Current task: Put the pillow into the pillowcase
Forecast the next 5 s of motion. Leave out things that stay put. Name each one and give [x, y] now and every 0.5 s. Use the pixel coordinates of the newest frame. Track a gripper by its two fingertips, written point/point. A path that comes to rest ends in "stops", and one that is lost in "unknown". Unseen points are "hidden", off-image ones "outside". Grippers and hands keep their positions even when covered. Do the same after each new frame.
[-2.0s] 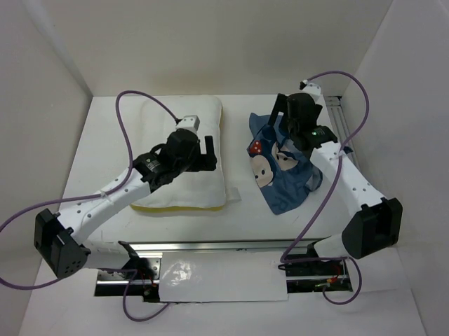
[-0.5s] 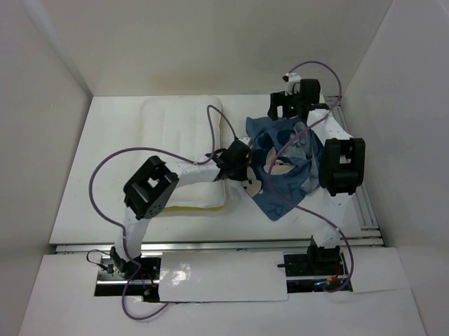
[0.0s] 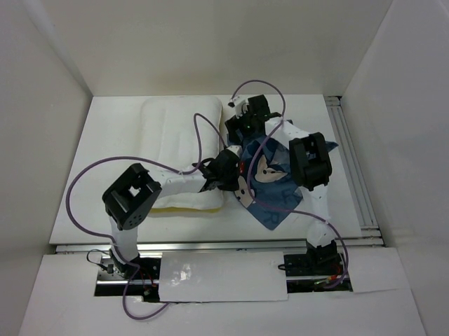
blue cartoon-print pillowcase: [274, 168] [274, 169] [274, 163] [281, 126] [265, 149] [261, 166] [270, 174] [269, 171] [268, 171] [265, 170] [259, 168]
robot's left gripper: [238, 187]/[238, 187] [237, 187]/[237, 187] [237, 182]/[237, 182] [210, 127]/[210, 127] [140, 103]/[140, 103] [171, 112]/[171, 112] [153, 125]/[175, 121] [168, 170]/[191, 172] [187, 177]/[206, 186] [175, 147]/[175, 147] [167, 120]/[167, 120]
robot's right gripper: [231, 139]/[243, 128] [232, 140]/[240, 135] [244, 126]/[244, 126] [375, 62]/[375, 62] outside [340, 77]/[340, 77] [306, 109]/[326, 113] [315, 143]/[335, 157] [313, 179]/[330, 197] [299, 193]/[314, 211] [287, 203]/[303, 219]

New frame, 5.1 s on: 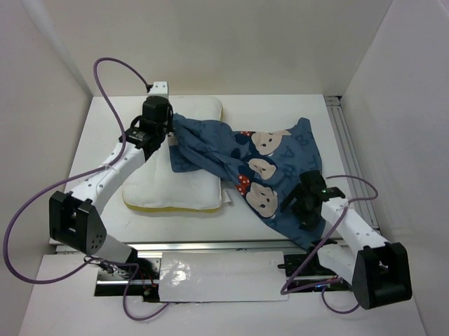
blue cartoon-print pillowcase: [258, 168] [257, 166] [243, 150] [259, 126] [279, 121] [275, 132] [271, 143] [267, 150] [265, 154] [262, 155] [258, 155]
robot's left gripper: [164, 120]/[164, 120] [161, 121]/[161, 121] [158, 119]/[158, 119] [128, 81]/[128, 81] [107, 69]/[107, 69] [182, 69]/[182, 69] [198, 95]/[198, 95] [206, 86]/[206, 86] [190, 92]/[208, 89] [133, 79]/[156, 72] [153, 165]/[174, 159]
robot's right gripper: [283, 210]/[300, 226] [283, 217]/[297, 227] [289, 178]/[289, 178] [387, 80]/[387, 80] outside [363, 35]/[363, 35] [357, 82]/[357, 82] [347, 79]/[347, 79] [343, 97]/[344, 98] [280, 92]/[295, 94] [263, 137]/[285, 140]

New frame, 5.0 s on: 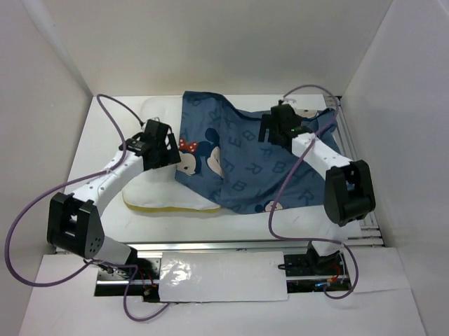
white pillow with yellow trim: [177, 155] [155, 160] [122, 161] [96, 160] [155, 165] [164, 183] [163, 183] [158, 183] [141, 180] [151, 186] [158, 187]
blue cartoon-print pillowcase: [257, 155] [248, 157] [249, 164] [260, 174] stops
robot's left gripper: [153, 165]/[174, 159] [153, 166]/[153, 166] [104, 175]/[104, 175] [82, 143]/[82, 143] [106, 150]/[126, 135] [136, 138]/[158, 128] [195, 142]/[215, 135] [198, 140]/[198, 140] [161, 138]/[161, 138] [170, 156]/[170, 156] [187, 167]/[187, 167]
robot's right gripper: [263, 137]/[285, 140] [252, 176]/[273, 178] [272, 168]/[293, 175] [271, 164]/[293, 169] [261, 160]/[283, 163] [260, 160]/[282, 162] [263, 158]/[285, 161] [251, 166]/[271, 164] [231, 179]/[246, 173] [240, 173]/[241, 173] [241, 163]/[241, 163]

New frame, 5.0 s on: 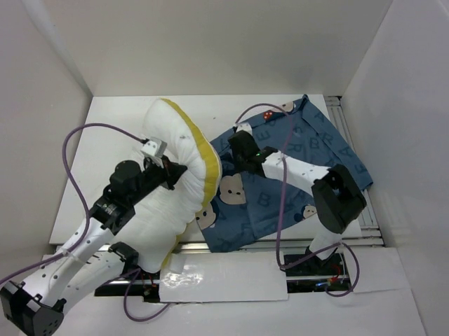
white pillow with yellow trim: [159, 187] [185, 203] [191, 205] [195, 205] [198, 205] [200, 203] [199, 198] [199, 193] [202, 192] [206, 190] [206, 190]
blue cartoon-print pillowcase: [262, 174] [273, 172] [280, 166] [286, 162] [288, 161] [288, 161] [292, 159] stops
robot's left gripper: [187, 167]/[187, 167] [216, 212]/[216, 212] [229, 225]/[229, 225] [239, 220]/[239, 220] [232, 205]/[243, 217] [235, 172]/[253, 180] [243, 173]/[243, 173] [235, 141]/[235, 141] [238, 145]/[246, 148] [207, 152]/[227, 159] [207, 162]/[223, 166]
robot's right gripper: [241, 163]/[241, 163] [244, 157]/[244, 157] [258, 140]/[258, 140] [268, 148]/[268, 148] [262, 144]/[262, 144] [263, 144]/[263, 144] [262, 144]/[262, 144] [257, 162]/[257, 162] [263, 165]/[263, 165] [258, 164]/[269, 163] [233, 132]/[249, 125]

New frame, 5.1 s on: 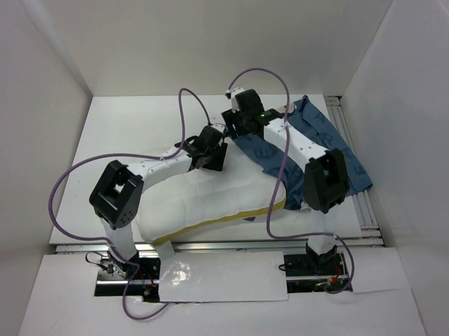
white pillow with yellow trim: [206, 190] [206, 190] [204, 191] [201, 197] [195, 196] [190, 194] [189, 193] [189, 193] [183, 190] [169, 186] [160, 182]
blue cartoon-print pillowcase: [295, 159] [295, 159] [295, 157] [289, 158] [276, 150] [267, 143] [260, 143] [255, 144] [249, 142] [245, 140] [245, 140]
robot's left gripper: [209, 163]/[221, 166] [217, 163]/[217, 163] [216, 158]/[216, 158] [215, 158]/[215, 158] [208, 156]/[208, 156] [195, 148]/[200, 148] [190, 146]/[213, 150] [242, 174]/[257, 192] [254, 178]/[254, 178] [226, 152]/[226, 152] [218, 150]/[218, 150]
robot's right gripper: [231, 133]/[246, 126] [239, 135]/[239, 135] [229, 132]/[229, 132] [209, 144]/[210, 144] [199, 145]/[199, 145] [197, 144]/[198, 144] [206, 137]/[223, 135] [277, 123]/[294, 131] [283, 150]/[300, 159] [263, 168]/[276, 169] [232, 167]/[247, 164]

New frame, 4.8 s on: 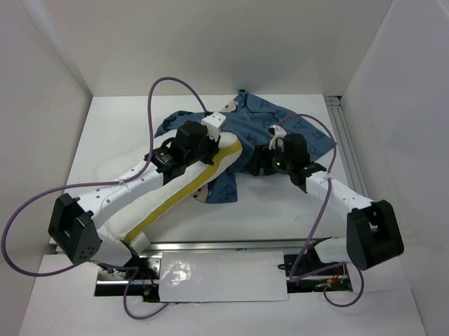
white pillow with yellow trim: [161, 183] [159, 181] [157, 183] [153, 181] [152, 181] [152, 181] [154, 179] [174, 176] [173, 174] [167, 175] [168, 175]
blue cartoon-print pillowcase: [246, 140] [245, 140] [243, 140] [241, 140] [241, 140] [241, 140] [249, 144] [269, 145] [269, 150] [265, 156] [265, 157]
robot's left gripper: [219, 149]/[219, 149] [214, 147]/[214, 147] [212, 150]/[212, 150] [206, 147]/[206, 147] [206, 146]/[206, 146] [205, 146]/[205, 146] [214, 161]/[214, 161] [232, 160]/[232, 160] [233, 159]/[234, 159] [187, 174]/[210, 176] [172, 174]/[193, 169]
robot's right gripper: [243, 167]/[257, 164] [225, 158]/[241, 157] [236, 155]/[236, 155] [228, 159]/[231, 158] [216, 161]/[224, 159] [227, 162]/[227, 162] [240, 173]/[240, 173] [252, 168]/[252, 168] [251, 191]/[251, 191] [242, 181]/[252, 179] [217, 154]/[228, 149]

